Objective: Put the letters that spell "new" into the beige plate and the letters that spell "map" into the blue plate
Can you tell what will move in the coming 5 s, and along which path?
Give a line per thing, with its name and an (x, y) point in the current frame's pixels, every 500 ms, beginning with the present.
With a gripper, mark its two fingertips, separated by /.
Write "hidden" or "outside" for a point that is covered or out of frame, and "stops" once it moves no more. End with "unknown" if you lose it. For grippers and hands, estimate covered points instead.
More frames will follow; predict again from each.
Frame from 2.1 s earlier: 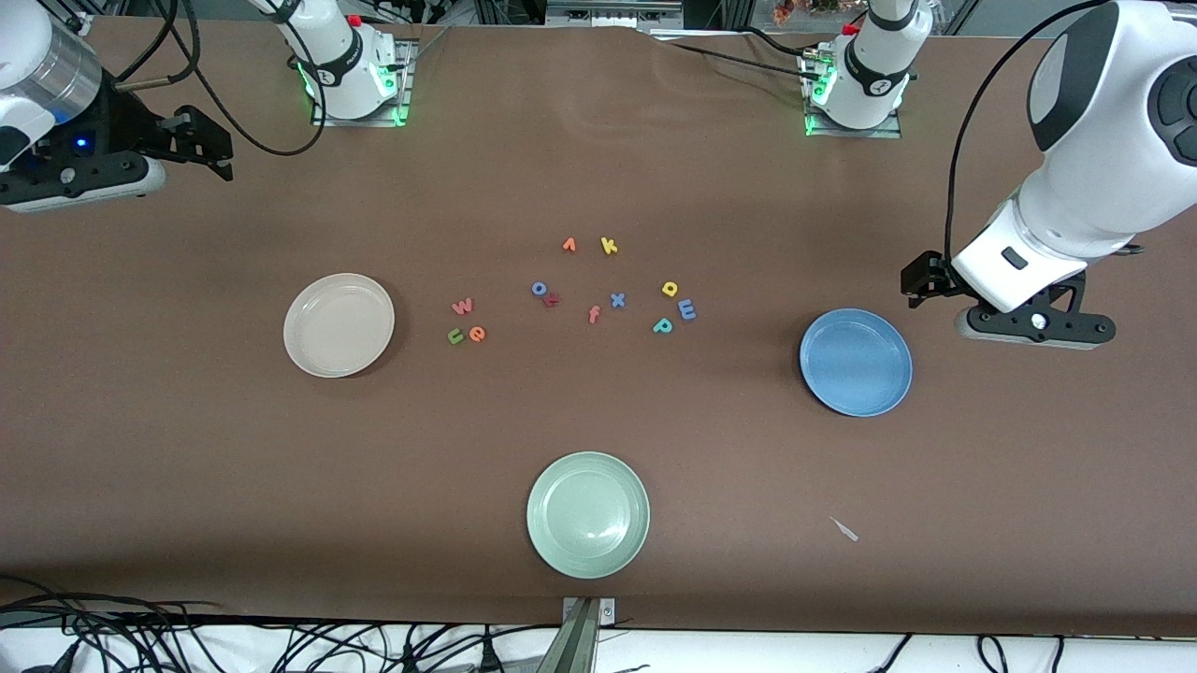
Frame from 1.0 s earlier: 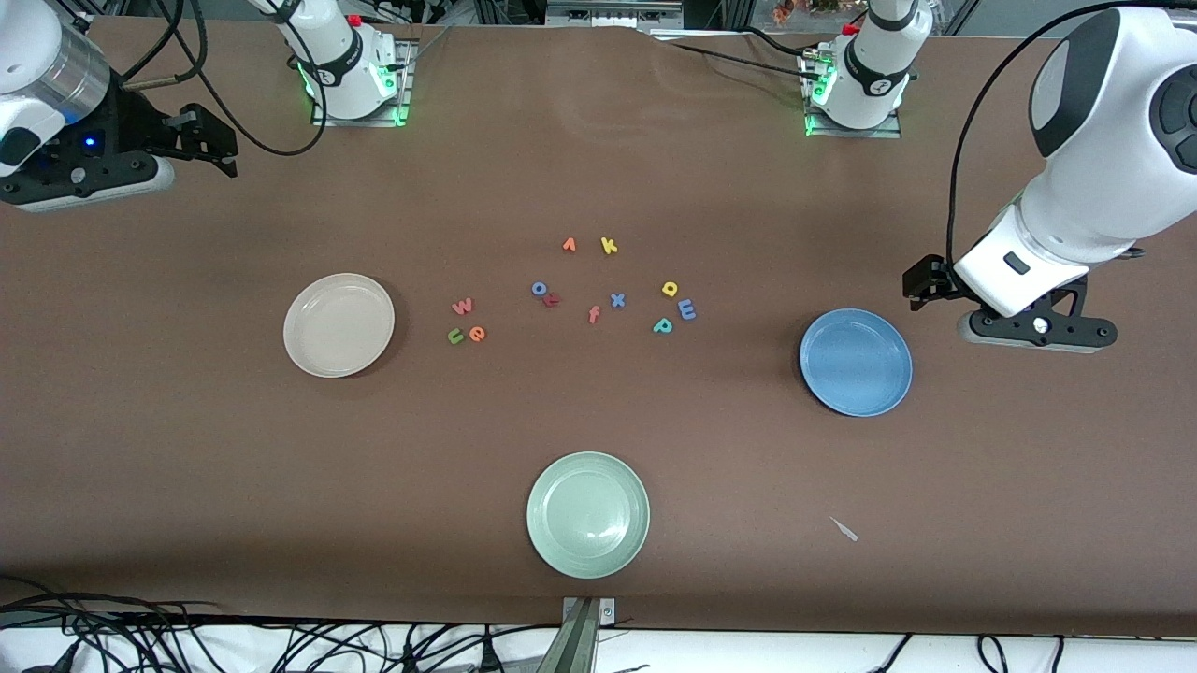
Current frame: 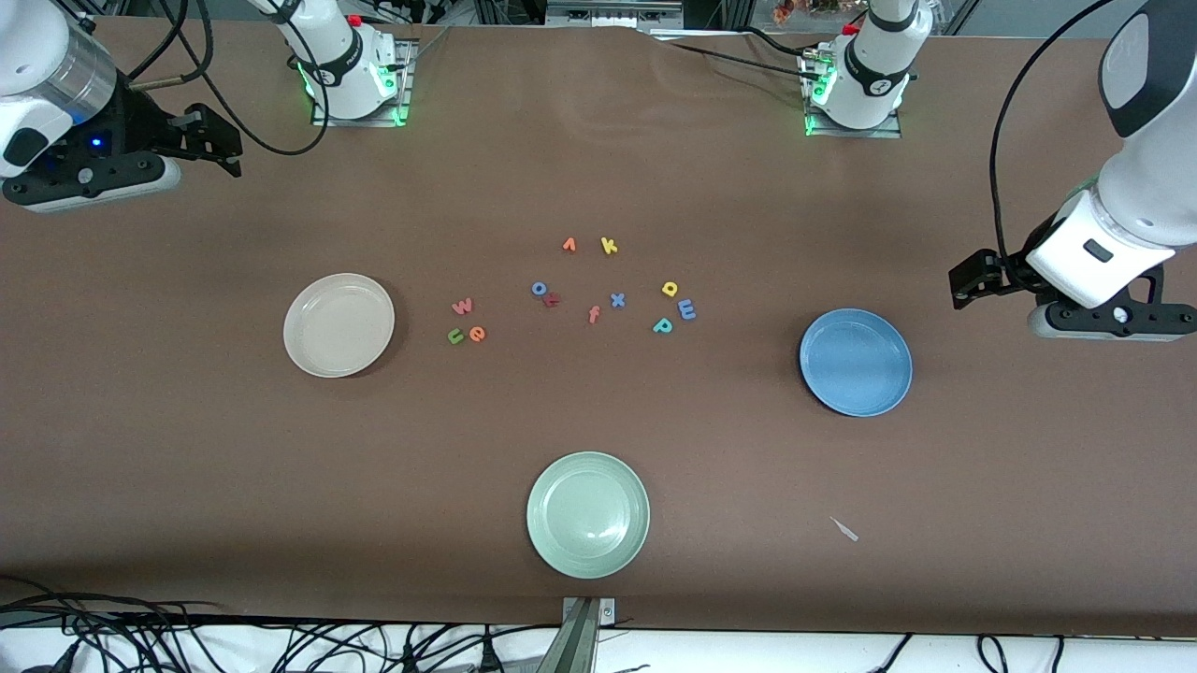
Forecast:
robot's left gripper: (958, 301)/(1035, 303) (977, 301)/(1054, 301) (996, 280)/(1077, 279) (992, 239)/(1072, 238) (990, 237)/(1069, 236) (993, 224)/(1072, 223) (1006, 213)/(1086, 210) (1009, 206)/(1088, 203) (1045, 190)/(1124, 188) (1036, 188)/(1114, 191) (975, 213)/(1050, 223)
robot's right gripper: (157, 187)/(235, 171) (156, 187)/(235, 172) (153, 187)/(232, 172) (148, 187)/(227, 173) (148, 187)/(227, 173) (151, 190)/(230, 175) (150, 192)/(227, 177) (161, 193)/(235, 179) (164, 193)/(236, 184) (168, 193)/(240, 186) (187, 199)/(258, 192)

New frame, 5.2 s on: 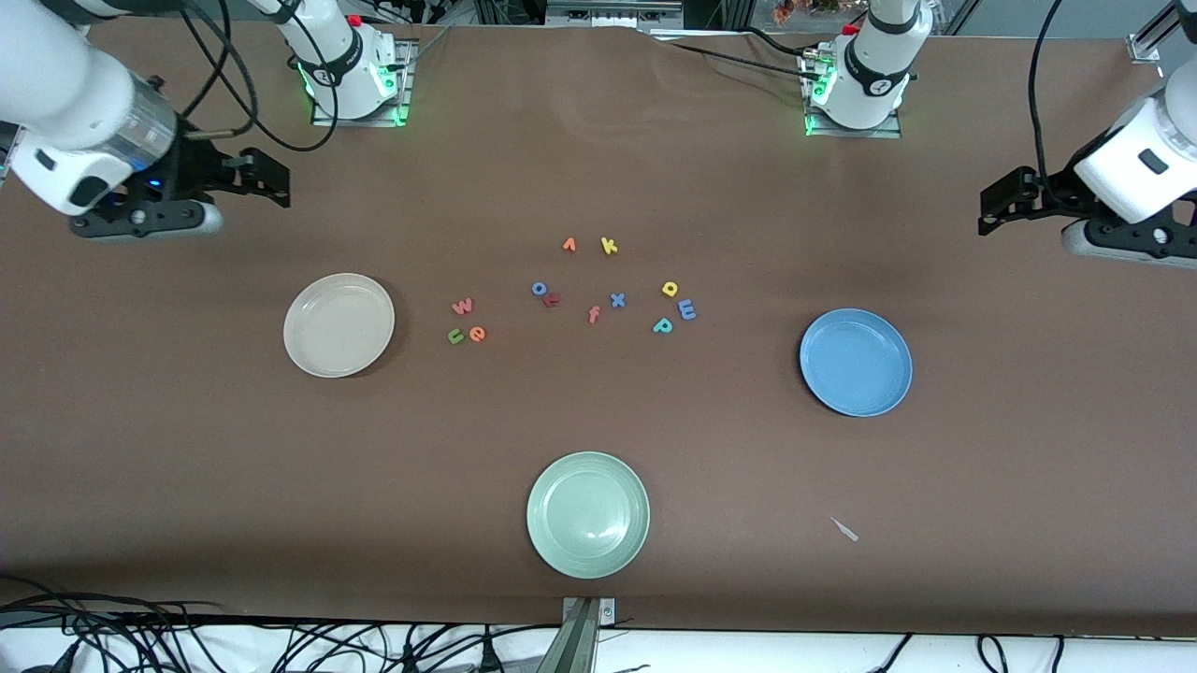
robot's left gripper: (983, 227)/(1059, 237) (991, 225)/(1069, 233) (990, 224)/(1067, 233) (989, 224)/(1067, 233) (986, 223)/(1064, 233) (911, 235)/(979, 250) (787, 284)/(843, 301) (678, 290)/(726, 309) (650, 302)/(694, 322) (647, 305)/(688, 327) (642, 311)/(678, 331)
robot's right gripper: (216, 208)/(286, 201) (287, 223)/(351, 214) (366, 237)/(423, 223) (409, 244)/(459, 227) (427, 263)/(474, 244) (435, 284)/(478, 263) (430, 305)/(473, 284) (443, 314)/(484, 291) (444, 314)/(479, 296) (447, 314)/(474, 300) (453, 312)/(471, 302)

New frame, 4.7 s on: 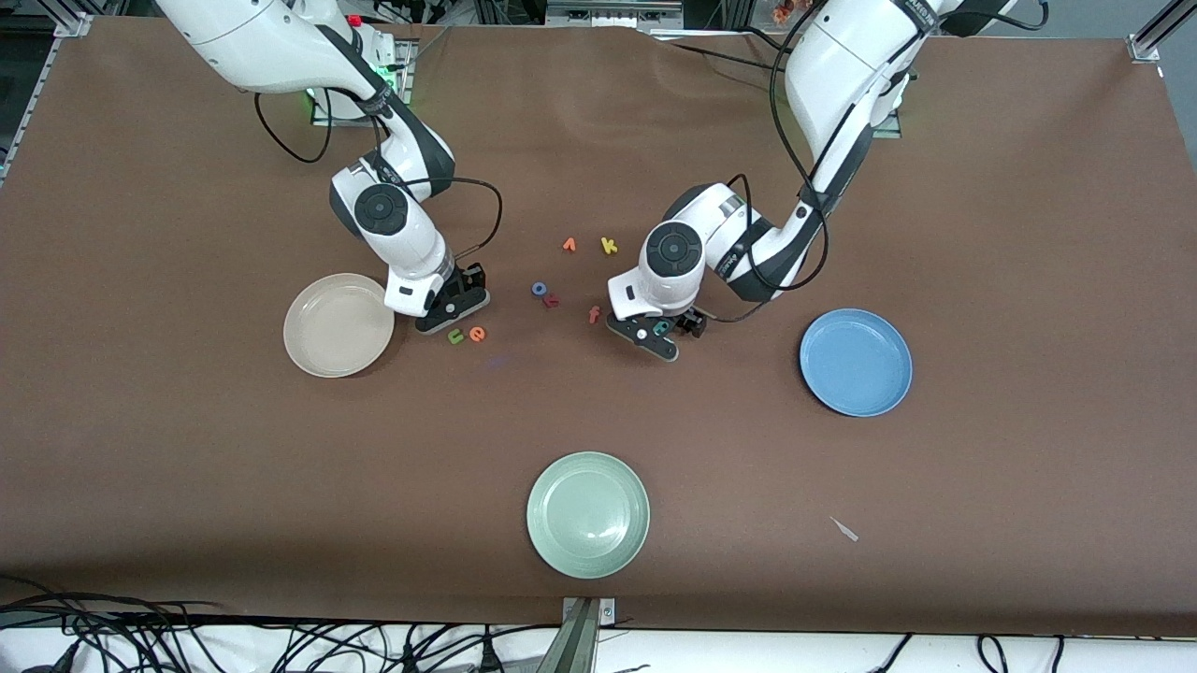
teal letter p: (662, 325) (662, 325) hidden hidden hidden hidden hidden (847, 368) stops
robot's left gripper: (641, 306)/(682, 328) (648, 317)/(672, 330) (675, 320)/(688, 327) (770, 341)/(784, 350) (852, 357)/(863, 368) (850, 356)/(865, 372) (823, 343)/(859, 379) (730, 313)/(776, 332) (669, 301)/(716, 304) (666, 312)/(703, 308) (670, 313)/(696, 309)
robot's right gripper: (450, 313)/(473, 302) (447, 311)/(465, 302) (398, 320)/(418, 311) (345, 334)/(367, 323) (348, 337)/(390, 317) (396, 335)/(439, 318) (437, 335)/(476, 318) (427, 338)/(466, 321) stops

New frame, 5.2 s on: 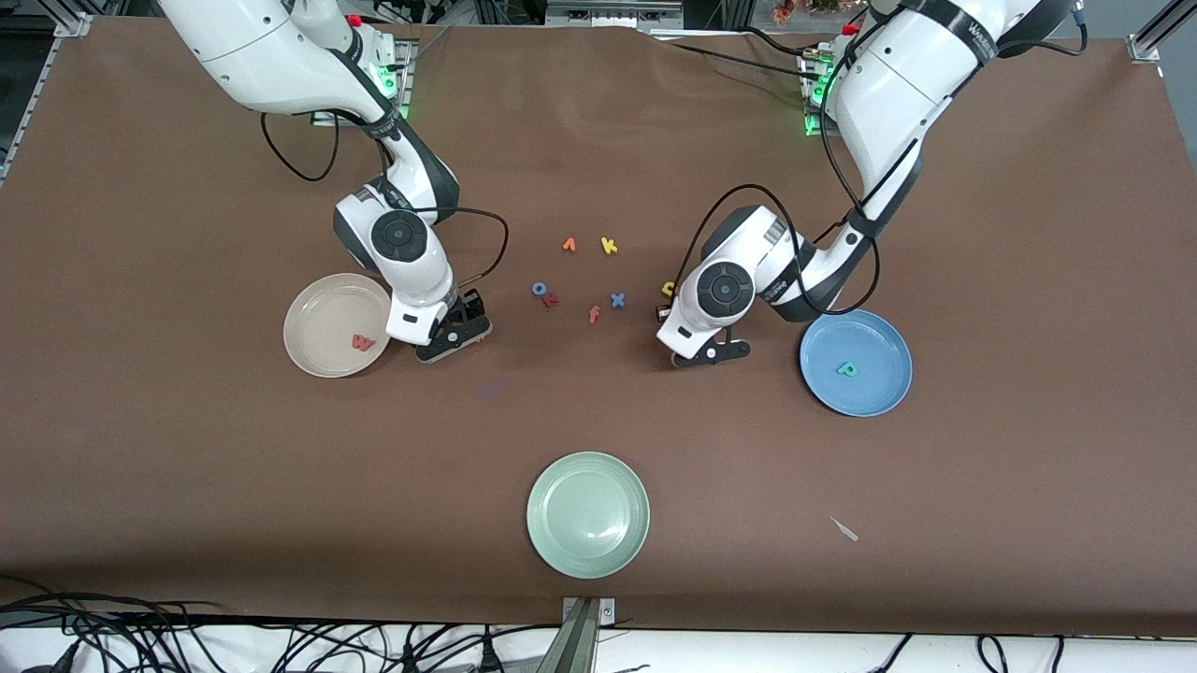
green letter n: (455, 336) (455, 336) (453, 336) hidden hidden hidden hidden hidden (342, 338) stops
robot's left gripper: (681, 313)/(695, 311) (712, 318)/(726, 316) (805, 339)/(819, 341) (788, 333)/(825, 342) (681, 293)/(730, 298) (648, 282)/(695, 281) (652, 286)/(694, 288) (659, 288)/(684, 289) (678, 291)/(693, 292) (770, 323)/(786, 328) (868, 344)/(885, 353)
robot's right gripper: (433, 343)/(468, 326) (439, 344)/(466, 331) (442, 346)/(456, 338) (404, 353)/(418, 346) (334, 348)/(350, 339) (340, 343)/(376, 325) (430, 341)/(470, 323) (462, 340)/(500, 323) stops

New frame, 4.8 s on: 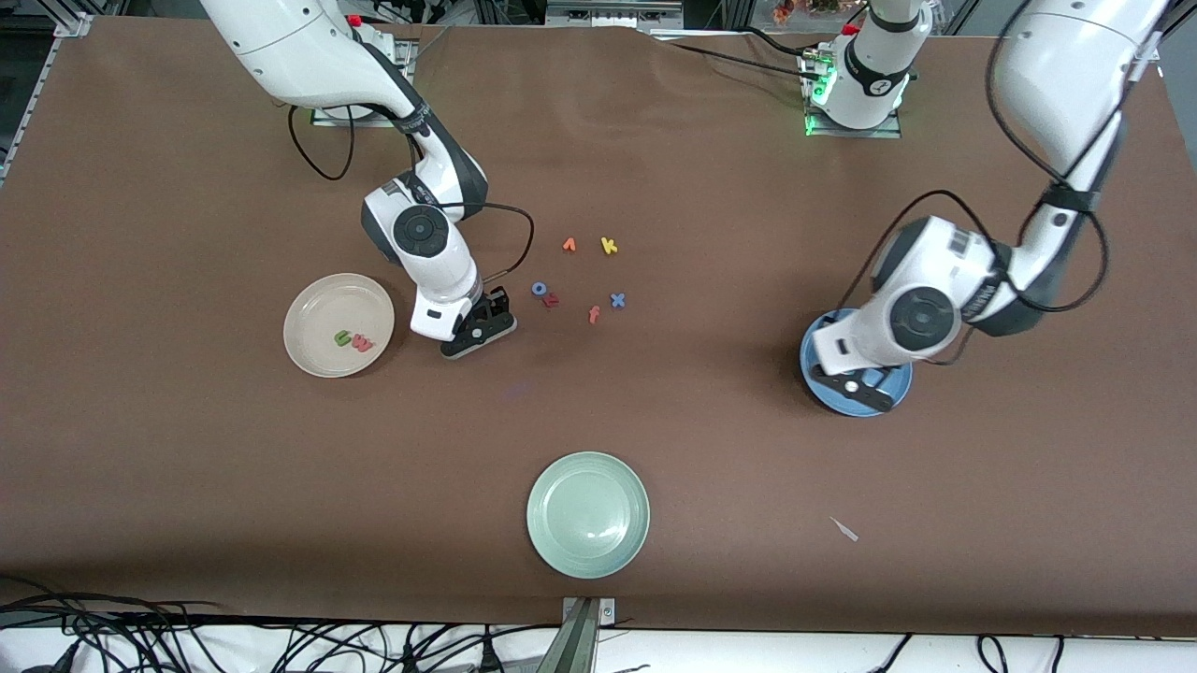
robot's left gripper: (838, 343)/(854, 350) (850, 336)/(884, 357) (843, 273)/(899, 300) (889, 247)/(962, 268) (960, 253)/(1037, 264) (958, 241)/(1035, 251) stops
robot's right gripper: (464, 339)/(494, 324) (471, 337)/(488, 328) (441, 347)/(454, 340) (342, 311)/(356, 303) (315, 288)/(332, 280) (287, 299)/(339, 275) (216, 297)/(282, 273) (140, 267)/(212, 247) (137, 215)/(211, 202) (124, 216)/(196, 204) (126, 217)/(198, 205)

